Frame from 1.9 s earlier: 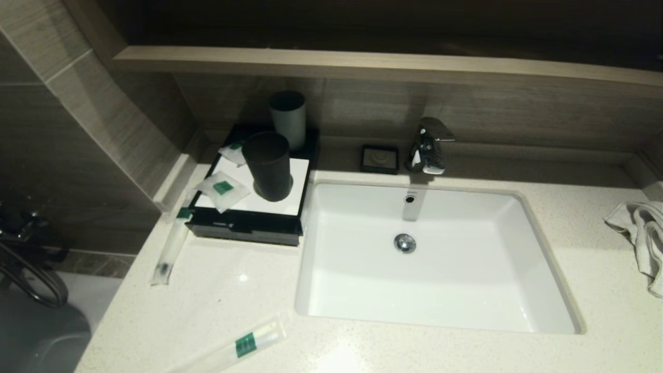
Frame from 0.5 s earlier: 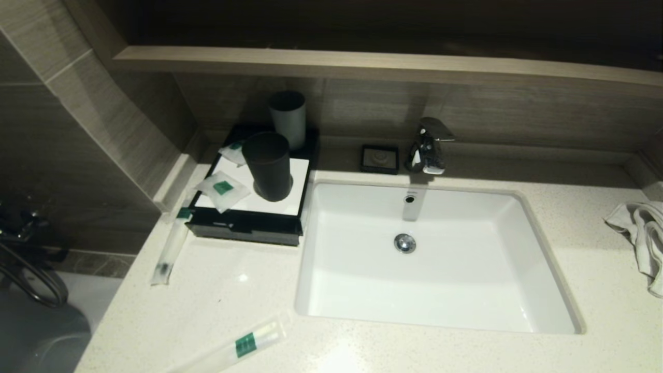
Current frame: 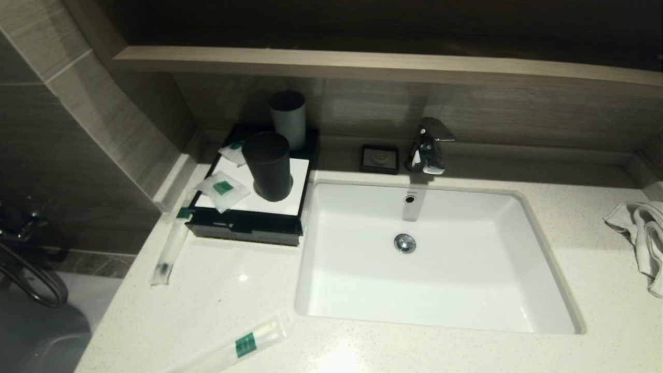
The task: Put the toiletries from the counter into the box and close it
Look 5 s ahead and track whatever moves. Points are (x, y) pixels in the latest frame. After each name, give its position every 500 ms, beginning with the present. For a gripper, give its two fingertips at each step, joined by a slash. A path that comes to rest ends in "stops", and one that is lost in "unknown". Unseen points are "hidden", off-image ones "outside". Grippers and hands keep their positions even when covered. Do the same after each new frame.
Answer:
robot's left gripper: outside outside outside outside outside (21, 268)/(24, 268) (101, 265)/(103, 265) (160, 245)/(162, 245) (199, 241)/(201, 241) (223, 231)/(224, 231) (234, 227)/(235, 227)

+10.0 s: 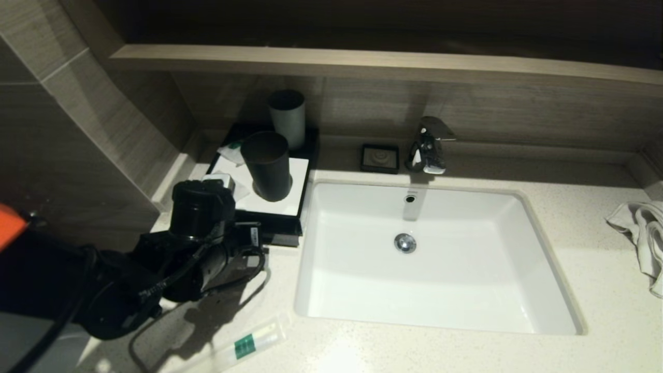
black box drawer: (252, 204) (251, 206) (251, 207) (250, 209) (248, 215) (246, 221) (243, 229) (240, 237) stops
wrapped comb with green label: hidden hidden hidden hidden hidden (234, 219) (231, 226) (229, 234) stops
robot's left gripper: (243, 227)/(244, 227) (241, 229)/(243, 229) (237, 230)/(238, 230) (232, 234)/(234, 234) (230, 237)/(231, 237) (224, 254)/(226, 254) (217, 268)/(219, 268) (206, 282)/(208, 283) (206, 269)/(208, 269) (218, 258)/(220, 258) (224, 258)/(226, 259)

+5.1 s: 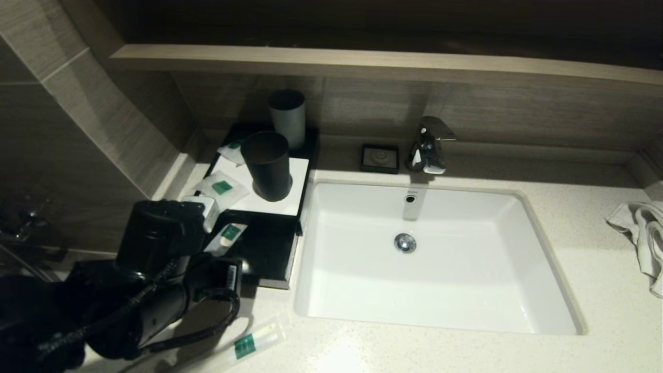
black box drawer: (239, 239) (238, 241) (238, 243) (236, 247) (233, 254) (231, 260) stops
wrapped comb with green label: (228, 236) (227, 238) (226, 240) (225, 244) (223, 251) (220, 258) stops
robot's left gripper: (225, 259)/(226, 259) (226, 266)/(227, 266) (227, 272)/(228, 273) (225, 276)/(226, 276) (218, 284)/(220, 285) (211, 295)/(213, 295) (214, 279)/(215, 279) (210, 248)/(211, 248) (160, 272)/(162, 273) (117, 356)/(119, 357) outside

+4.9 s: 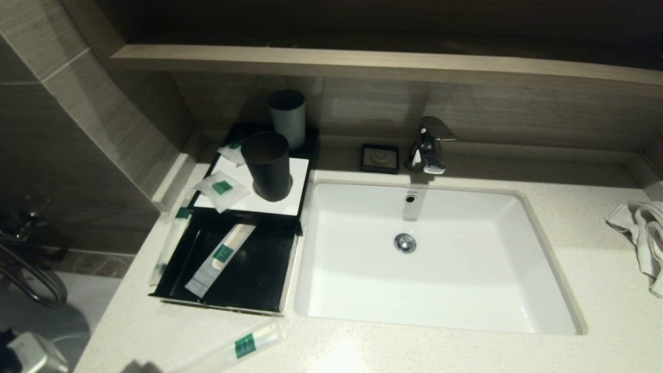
robot's left gripper: outside outside outside outside outside (143, 366)/outside (143, 365)/outside (143, 365)/outside (143, 365)/outside outside outside

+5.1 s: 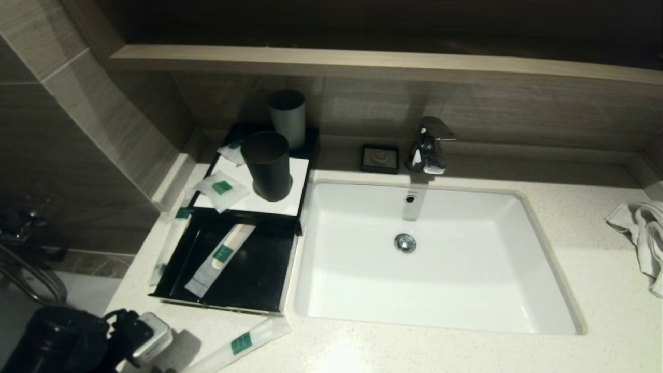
wrapped toothbrush with green label: (225, 352) (220, 351) (203, 353) (185, 364) (179, 371) (180, 372) (195, 372) (207, 362) stops

